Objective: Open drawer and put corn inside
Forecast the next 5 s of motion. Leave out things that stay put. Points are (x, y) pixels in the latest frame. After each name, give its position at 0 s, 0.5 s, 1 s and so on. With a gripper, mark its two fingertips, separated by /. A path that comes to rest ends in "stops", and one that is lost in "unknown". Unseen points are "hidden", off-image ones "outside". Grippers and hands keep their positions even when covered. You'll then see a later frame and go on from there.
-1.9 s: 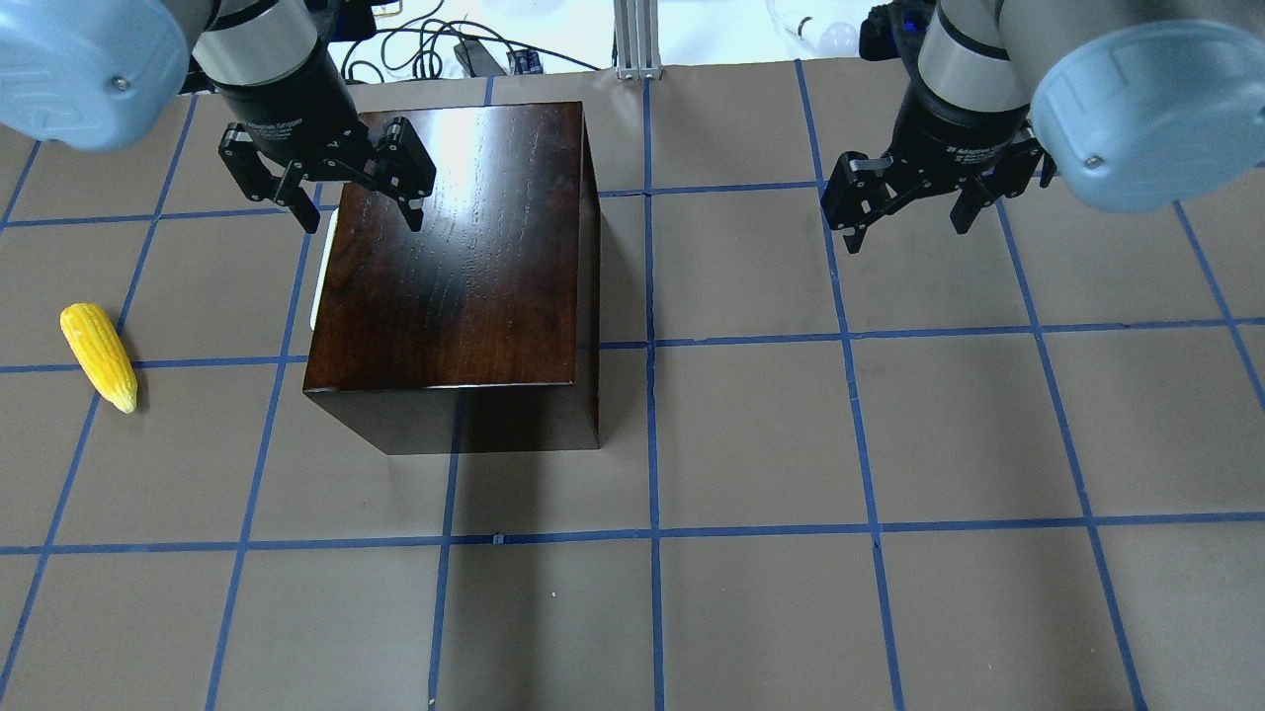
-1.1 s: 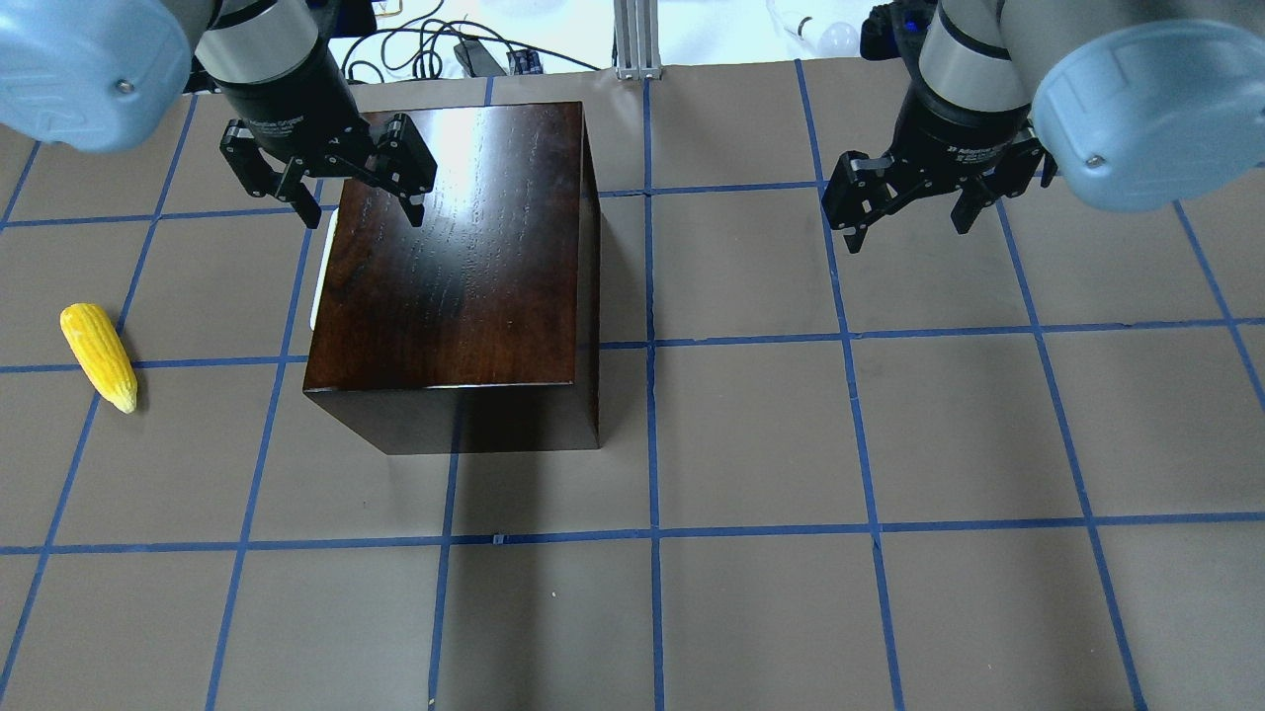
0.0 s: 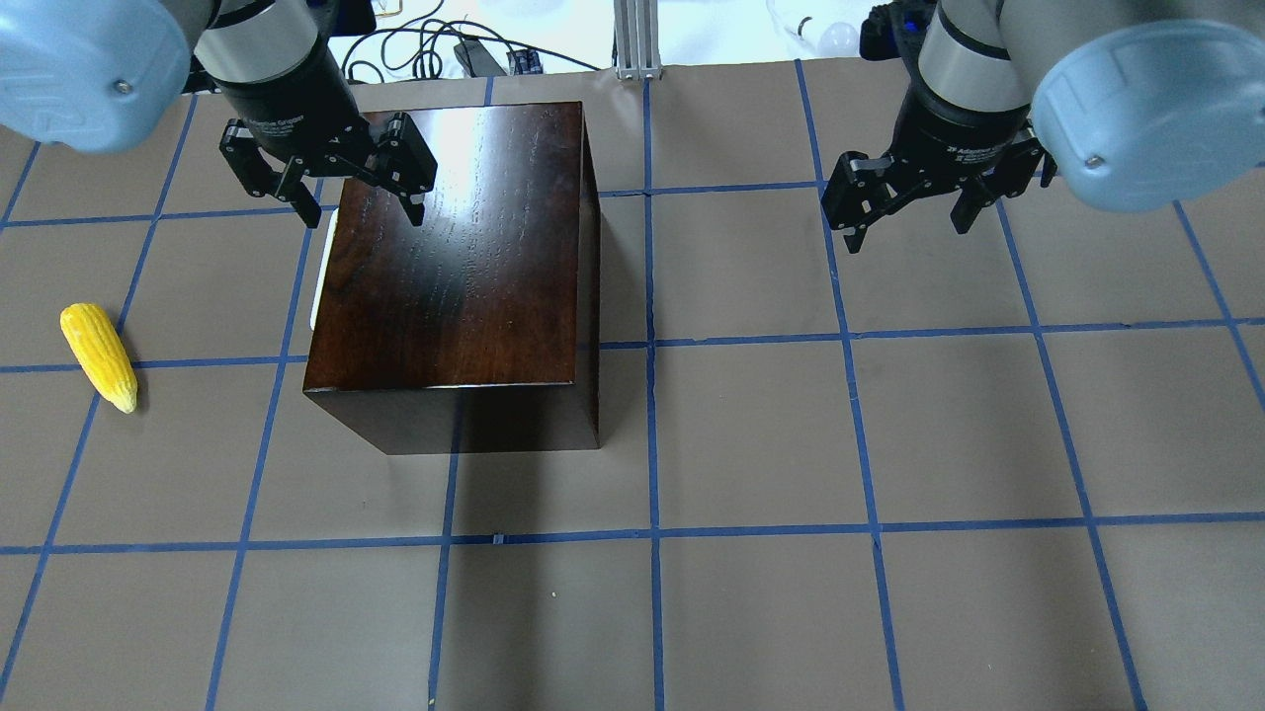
left gripper: (312, 223)/(417, 221) (314, 225)/(419, 223) (311, 224)/(414, 222) (269, 210)/(369, 207) (220, 196)/(316, 190) (205, 202)/(288, 199) (196, 211)/(268, 208) (227, 231)/(292, 224) (258, 251)/(316, 241) (276, 262)/(329, 247) (284, 267)/(330, 249)

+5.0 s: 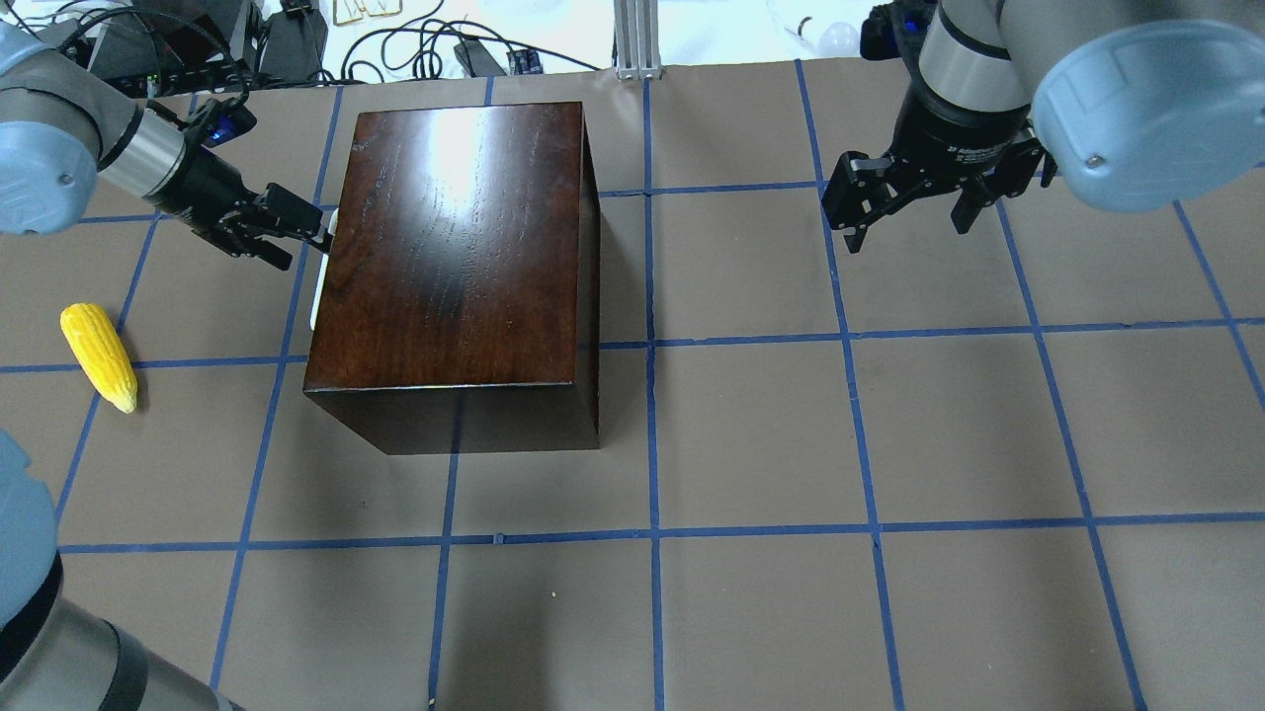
wooden drawer with white handle: (399, 269) (398, 269) (393, 269) (384, 269) (375, 269) (365, 270) (352, 271) (336, 272) (323, 273) (310, 274) (299, 275)
left gripper: (285, 267)/(330, 249) (290, 269)/(330, 249) (288, 269)/(330, 249) (278, 267)/(327, 253) (267, 265)/(320, 255) (256, 263)/(311, 256) (245, 261)/(300, 257) (229, 262)/(281, 258) (215, 256)/(269, 256) (200, 256)/(256, 257) (189, 260)/(243, 261)

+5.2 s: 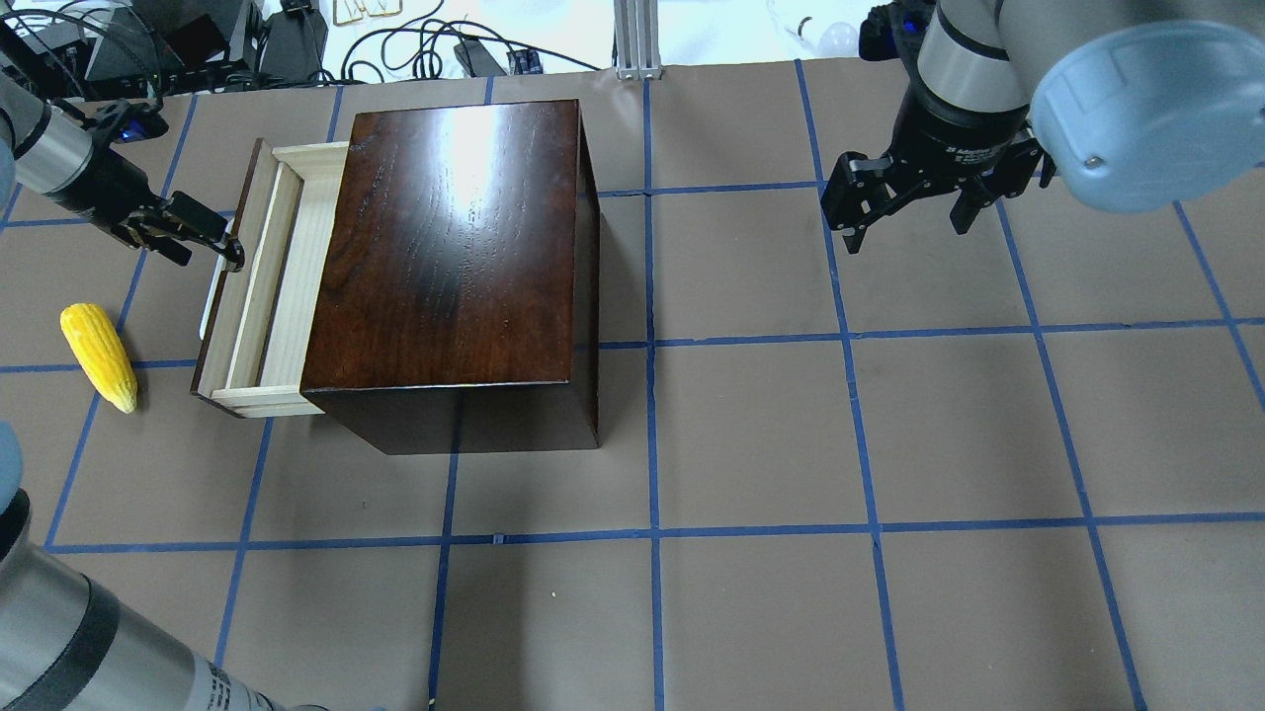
yellow corn cob: (99, 355) (99, 355) (99, 355) (99, 355) (99, 355) (99, 355) (99, 355) (99, 355) (99, 355) (99, 358) (78, 313)
left gripper: (186, 261)/(239, 263) (179, 259)/(234, 259) (126, 262)/(186, 252) (68, 265)/(132, 244) (28, 280)/(97, 250) (20, 314)/(91, 280) (42, 343)/(111, 308) (46, 354)/(117, 320) (58, 357)/(128, 324) (69, 341)/(113, 322) (48, 290)/(95, 280)

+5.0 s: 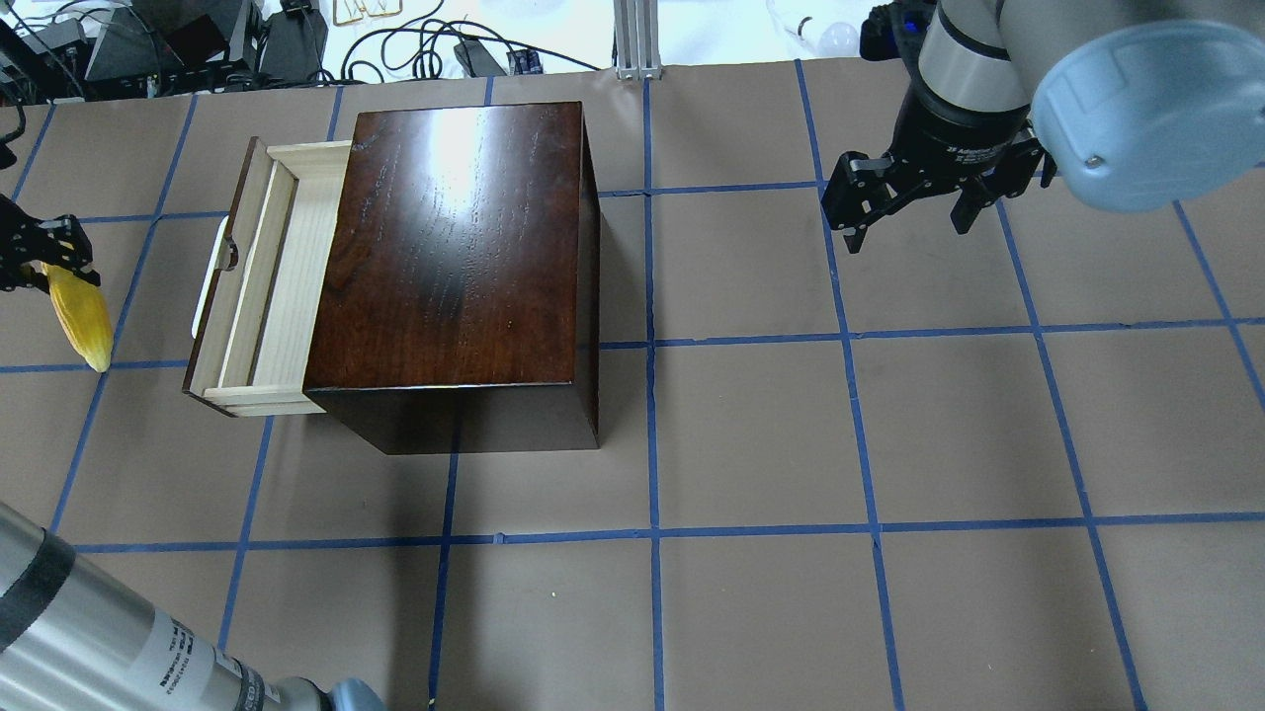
yellow corn cob: (77, 312) (59, 227) (135, 225) (222, 234) (281, 245) (291, 256) stops
left gripper: (47, 288)/(95, 278) (30, 193)/(79, 195) (110, 186)/(157, 194) (203, 191)/(247, 203) (265, 201)/(306, 217) (270, 216)/(318, 229) (258, 214)/(327, 217) (238, 194)/(322, 192) (259, 187)/(352, 179) (294, 182)/(393, 170) (305, 190)/(406, 180)

